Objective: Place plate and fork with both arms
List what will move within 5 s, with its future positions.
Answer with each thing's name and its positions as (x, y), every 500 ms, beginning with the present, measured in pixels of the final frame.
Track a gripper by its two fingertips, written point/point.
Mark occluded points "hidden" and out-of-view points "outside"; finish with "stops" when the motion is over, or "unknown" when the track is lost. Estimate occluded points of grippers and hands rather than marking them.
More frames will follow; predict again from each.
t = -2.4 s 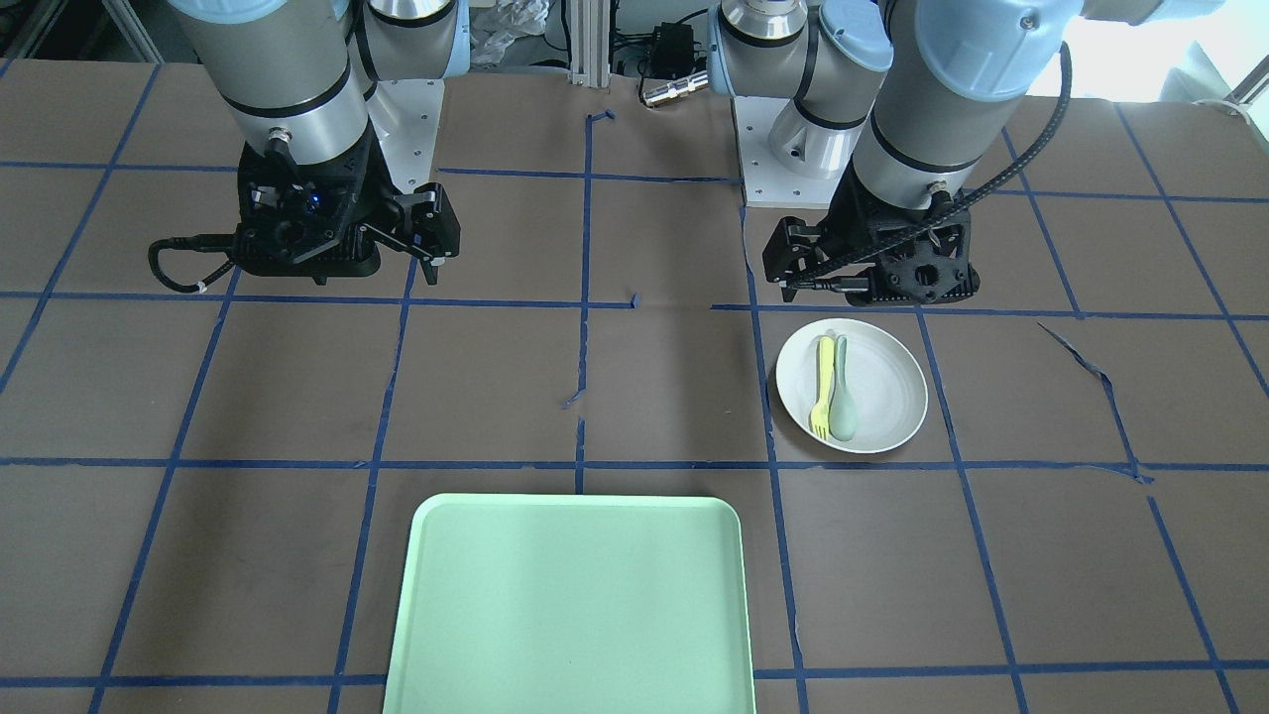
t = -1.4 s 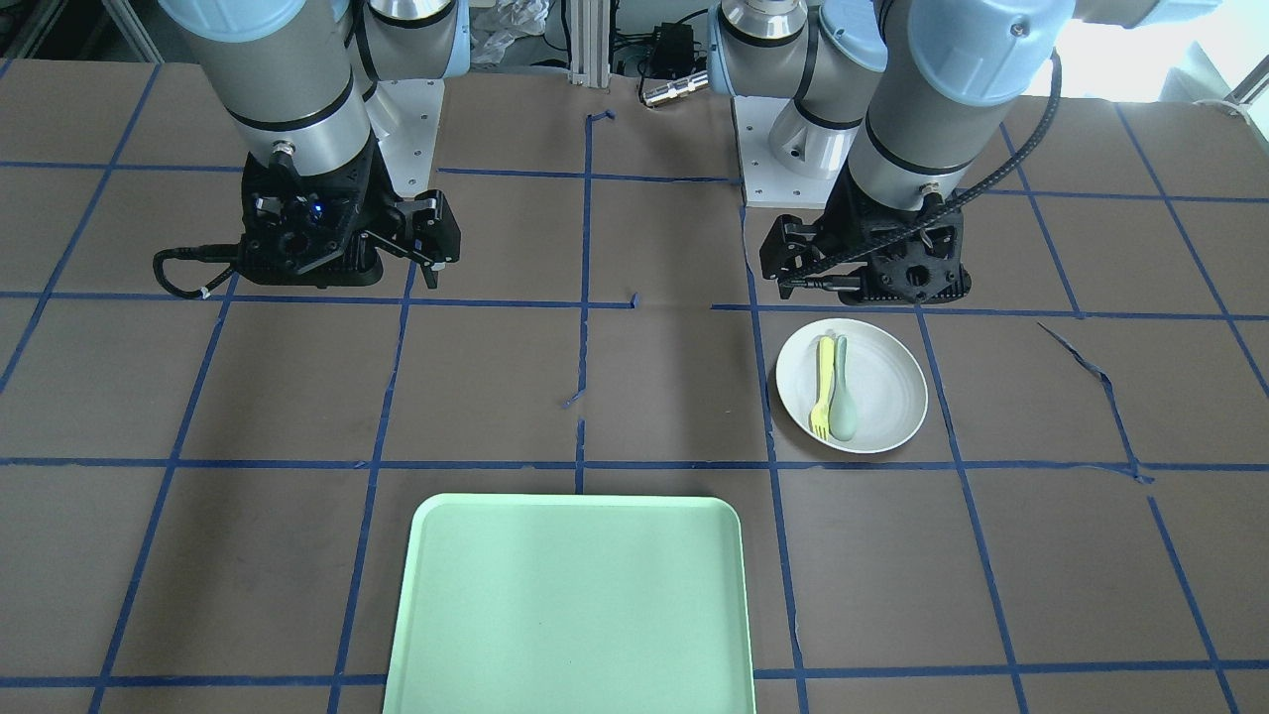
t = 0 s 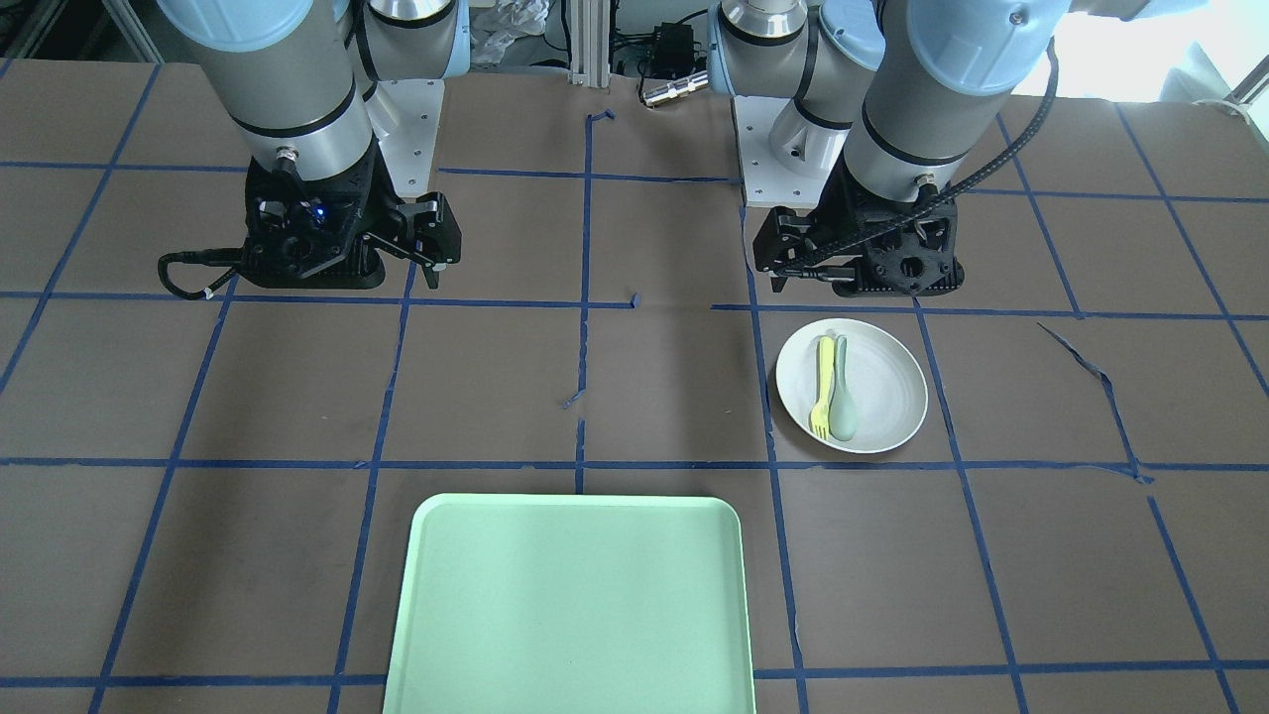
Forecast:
white round plate: (851, 385) (851, 385) (851, 385) (851, 385) (851, 385) (850, 385) (850, 385) (849, 385) (840, 401) (824, 432) (806, 464)
yellow plastic fork: (823, 387) (823, 387) (823, 387) (823, 387) (823, 387) (823, 387) (822, 387) (821, 387) (811, 404) (793, 438) (772, 472)
pale green spoon: (843, 391) (843, 391) (843, 391) (843, 391) (843, 391) (842, 391) (841, 391) (839, 391) (831, 407) (816, 438) (798, 470)
robot's left gripper: (866, 283)/(777, 287) (866, 283)/(777, 287) (875, 298)/(786, 298) (957, 328)/(876, 334) (1007, 350)/(939, 348) (963, 374)/(909, 369) (936, 384)/(892, 379) (922, 387)/(893, 383) (919, 395)/(914, 395) (929, 401)/(927, 401) (876, 445)/(873, 445)

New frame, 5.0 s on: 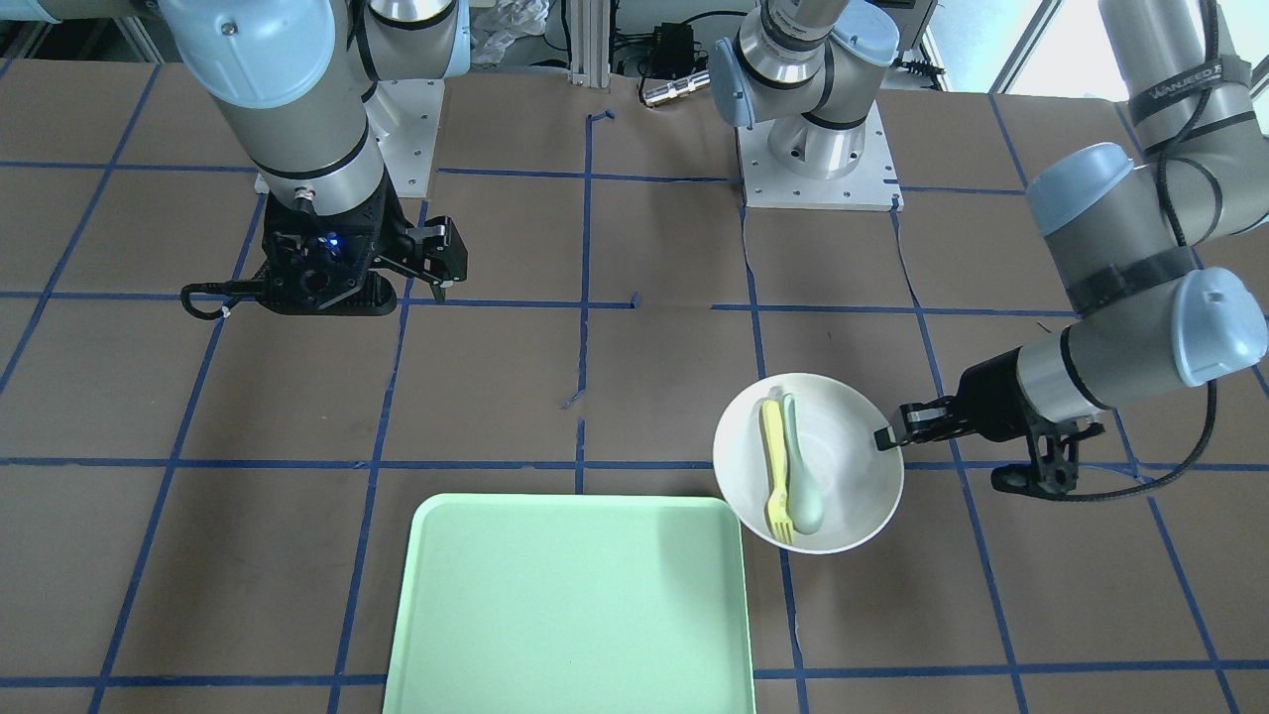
white round plate: (809, 462) (706, 521) (603, 580) (571, 603) (566, 610) stops
yellow plastic fork: (775, 470) (674, 529) (573, 588) (543, 609) (540, 616) stops
pale green spoon: (801, 468) (700, 527) (599, 586) (567, 607) (564, 614) stops
robot's left gripper: (879, 442)/(877, 442) (758, 530)/(755, 531) (673, 571)/(670, 572) (651, 588)/(648, 588) (657, 596)/(639, 596) (716, 589)/(651, 588) (821, 488)/(740, 488) (854, 368)/(768, 369) (856, 336)/(771, 337) stops
robot's right gripper: (437, 293)/(341, 292) (437, 293)/(342, 292) (438, 292)/(342, 291) (438, 292)/(343, 291) (438, 292)/(343, 291) (440, 325)/(343, 325) (465, 394)/(369, 390) (482, 480)/(409, 477) (496, 543)/(445, 541) (522, 574)/(476, 572) (535, 595)/(485, 593)

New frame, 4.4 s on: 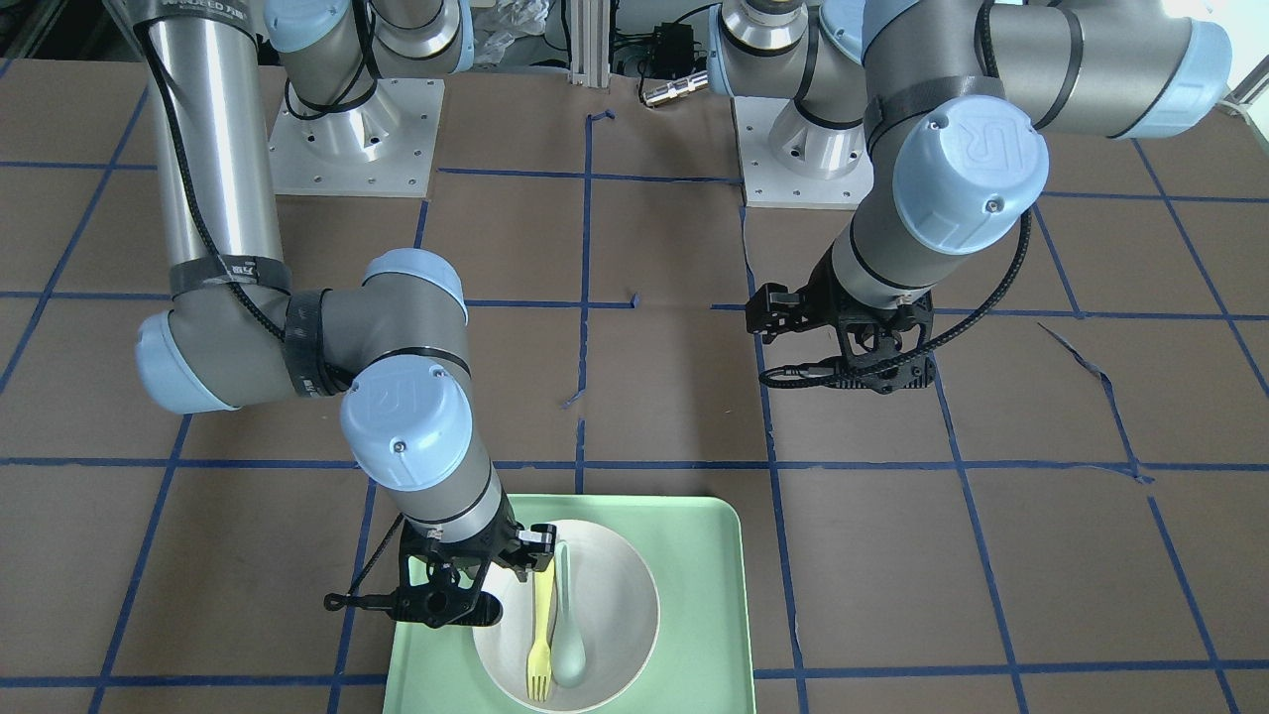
yellow plastic fork: (541, 623) (541, 623) (541, 623) (541, 623) (541, 623) (538, 622) (525, 620) (500, 616) (475, 612) (455, 610) (454, 615)
pale green spoon: (567, 621) (567, 621) (567, 621) (566, 620) (564, 619) (576, 619) (611, 621) stops
robot's right gripper: (518, 572)/(472, 569) (534, 593)/(484, 591) (541, 596)/(501, 593) (551, 595)/(514, 593) (553, 595)/(516, 593) (547, 595)/(523, 594) (538, 593)/(531, 593) (525, 587)/(516, 586) (467, 582)/(459, 582) stops

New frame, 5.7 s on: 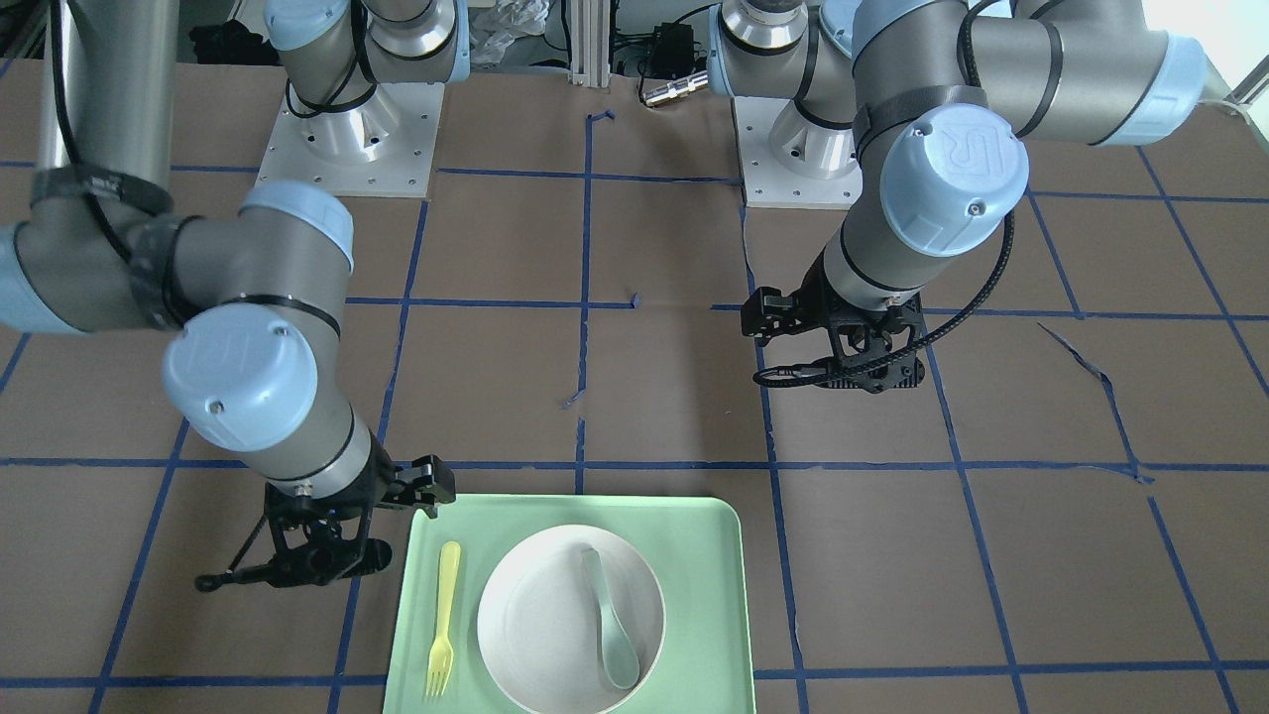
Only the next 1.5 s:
robot's left gripper: (845, 337)/(762, 339) (849, 329)/(764, 335) (863, 318)/(772, 324) (861, 310)/(769, 315)
robot's right gripper: (426, 513)/(343, 526) (402, 378)/(301, 390) (415, 306)/(312, 310) (433, 291)/(333, 293)

